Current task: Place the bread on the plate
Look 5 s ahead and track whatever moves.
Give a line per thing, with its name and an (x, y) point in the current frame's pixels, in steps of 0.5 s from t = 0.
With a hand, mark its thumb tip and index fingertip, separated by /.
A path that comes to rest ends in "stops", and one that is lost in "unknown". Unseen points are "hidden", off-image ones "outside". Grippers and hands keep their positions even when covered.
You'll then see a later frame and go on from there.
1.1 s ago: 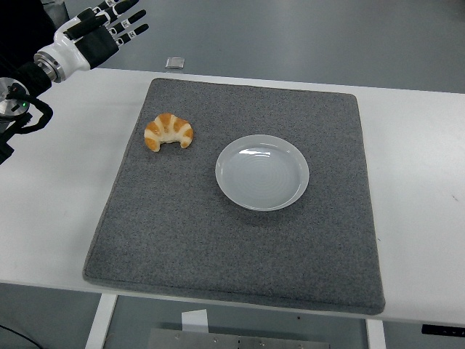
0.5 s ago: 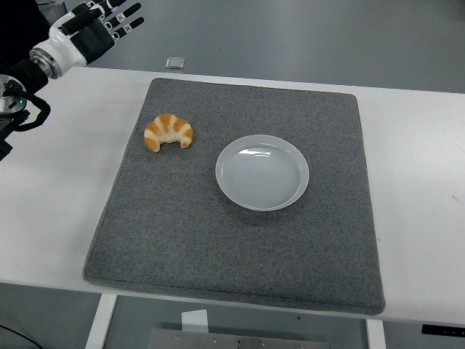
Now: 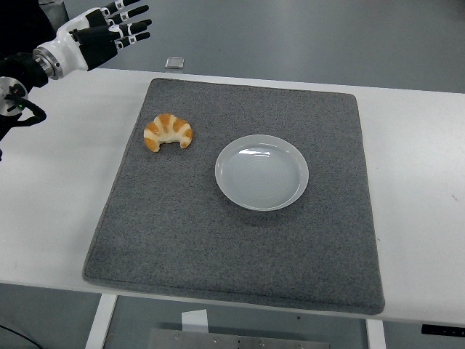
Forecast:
golden striped croissant: (169, 131) (169, 131) (169, 131) (169, 131) (169, 131) (169, 131) (169, 131) (168, 128) (162, 101) (158, 50) (197, 32)
black and white robot hand: (150, 22)/(141, 0) (146, 57)/(147, 11) (148, 91)/(158, 36) (146, 122)/(156, 69) (165, 144)/(175, 93) (169, 146)/(179, 99) (172, 147)/(184, 109) (173, 141)/(184, 117) (167, 114)/(178, 91) (162, 66)/(176, 40) (201, 50)/(218, 22)

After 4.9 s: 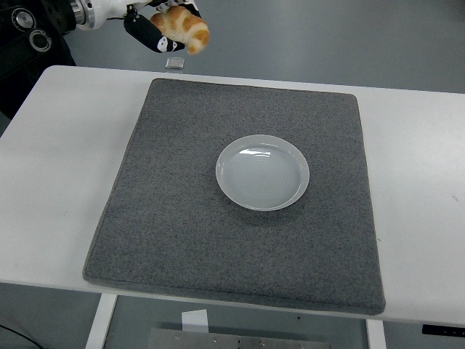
golden striped croissant: (180, 28) (260, 43) (263, 90) (260, 140) (259, 155) (255, 165) stops
black and white robot hand: (185, 47)/(201, 18) (260, 62)/(285, 35) (262, 104)/(286, 83) (260, 153)/(282, 135) (259, 167)/(280, 150) (256, 176)/(276, 159) (255, 180)/(275, 163) (252, 175)/(283, 134) (246, 133)/(267, 74) (191, 58)/(197, 5) (160, 38)/(152, 12)

